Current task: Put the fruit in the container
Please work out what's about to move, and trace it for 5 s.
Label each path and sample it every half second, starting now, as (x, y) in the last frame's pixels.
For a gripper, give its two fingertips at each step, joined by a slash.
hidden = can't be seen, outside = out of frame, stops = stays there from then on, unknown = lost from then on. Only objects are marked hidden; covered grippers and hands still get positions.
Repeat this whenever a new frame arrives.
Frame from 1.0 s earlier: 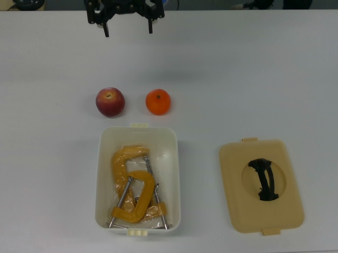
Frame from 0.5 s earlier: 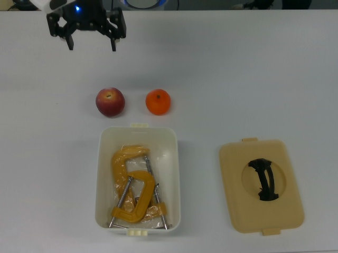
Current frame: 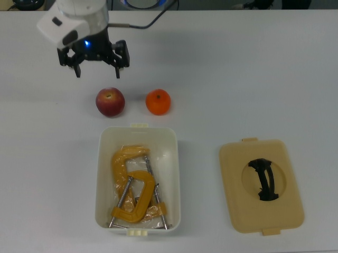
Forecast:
red apple: (110, 102) (110, 102) (110, 102) (112, 103) (110, 106) (115, 104) (123, 133) (127, 157) stops
gripper: (80, 75)/(116, 76) (90, 89)/(122, 89) (90, 95)/(120, 95) (98, 100)/(125, 99) (96, 103)/(124, 102) (97, 95)/(130, 94) (105, 122)/(141, 125) (116, 108)/(152, 109) (137, 98)/(168, 95) (140, 95)/(168, 91) (143, 100)/(171, 95)

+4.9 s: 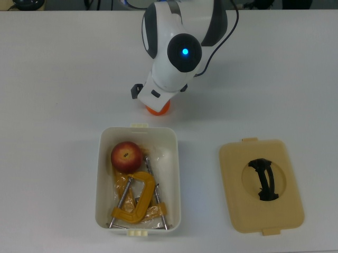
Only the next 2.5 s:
orange tangerine: (157, 102) (161, 106) (161, 106) (149, 121) (158, 151) (161, 158)
gripper: (141, 98)/(169, 94) (148, 106)/(171, 102) (150, 107)/(176, 104) (130, 114)/(161, 114) (124, 128)/(161, 130) (104, 92)/(143, 93)

